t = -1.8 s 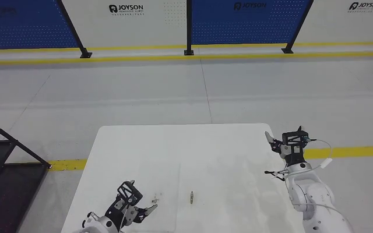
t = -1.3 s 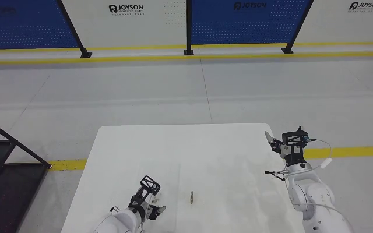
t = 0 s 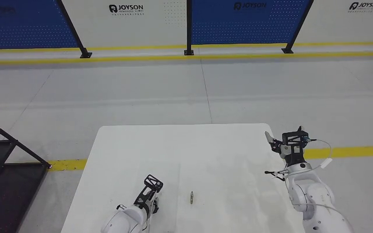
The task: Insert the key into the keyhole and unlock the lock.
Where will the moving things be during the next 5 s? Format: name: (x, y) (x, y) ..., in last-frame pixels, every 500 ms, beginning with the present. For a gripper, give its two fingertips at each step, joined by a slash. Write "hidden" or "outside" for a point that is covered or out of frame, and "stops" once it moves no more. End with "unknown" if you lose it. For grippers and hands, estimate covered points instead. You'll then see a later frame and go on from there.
small silver key: (156, 201) hidden hidden (151, 188) (147, 188) (145, 185) (145, 185) (145, 185) (145, 185) (145, 182) (142, 178)
brass padlock: (192, 197) (192, 197) (192, 197) (192, 197) (192, 197) (192, 197) (192, 197) (192, 197) (193, 194) (205, 183) (209, 178)
robot's left gripper: (152, 195)/(158, 200) (153, 196)/(157, 199) (155, 196)/(155, 196) (152, 186)/(152, 186) (145, 185)/(145, 186) (144, 184)/(144, 184) (144, 184)/(144, 184) (144, 184)/(144, 184) (144, 184)/(144, 184) (142, 180)/(142, 181) (137, 178)/(137, 179)
robot's right gripper: (264, 134)/(302, 130) (264, 134)/(302, 130) (264, 134)/(302, 130) (264, 134)/(302, 130) (235, 162)/(267, 148) (196, 213)/(219, 186) (184, 211)/(208, 189) (186, 201)/(198, 191) (191, 192)/(192, 191) (202, 181)/(202, 180) (205, 179)/(206, 179)

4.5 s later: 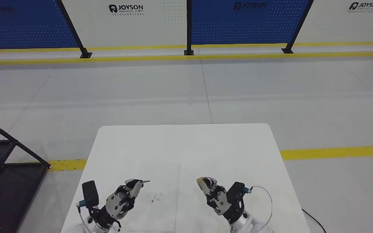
small silver key: (145, 182) (142, 178) (145, 175) (166, 182) (176, 183) (181, 181) (186, 178) (189, 176) (191, 176) (194, 175) (195, 177)
brass padlock: (205, 183) (209, 178) (209, 171) (206, 173) (207, 174) (205, 174) (203, 174) (202, 174) (201, 174) (203, 173) (204, 174)
robot's left gripper: (142, 180)/(142, 181) (137, 178)/(137, 179) (140, 174)/(140, 174) (161, 180)/(160, 181) (170, 182)/(170, 182) (177, 178)/(177, 178) (182, 176)/(182, 176) (184, 174)/(184, 174) (186, 174)/(186, 174) (185, 167)/(186, 184) (178, 169)/(176, 200)
robot's right gripper: (202, 181)/(202, 180) (205, 179)/(206, 179) (206, 168)/(206, 168) (204, 170)/(204, 169) stops

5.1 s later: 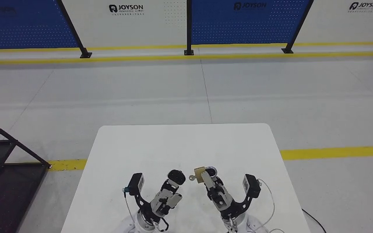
small silver key: (195, 177) (192, 179) (190, 180) (189, 181) (189, 180) (188, 179) (188, 180) (193, 176) (189, 184) (165, 212) (167, 206)
brass padlock: (205, 174) (200, 175) (198, 176) (196, 176) (196, 176) (195, 175) (194, 175) (200, 171) (194, 179) (166, 205) (167, 199)
robot's left gripper: (180, 171)/(179, 199) (185, 177)/(184, 183) (185, 178)/(185, 183) (185, 180)/(185, 181) (187, 179)/(187, 179) (188, 180)/(188, 180) (188, 181)/(189, 181) (180, 174)/(193, 191) (138, 168)/(147, 204) (113, 166)/(120, 194) (113, 166)/(120, 194)
robot's right gripper: (202, 171)/(202, 170) (198, 172)/(198, 172) (196, 173)/(196, 173) (193, 174)/(193, 174) (191, 175)/(191, 175) (192, 174)/(192, 174) (192, 175)/(192, 174) (197, 171)/(197, 170) (194, 176)/(194, 175) (160, 208)/(161, 207) (154, 209)/(166, 198)

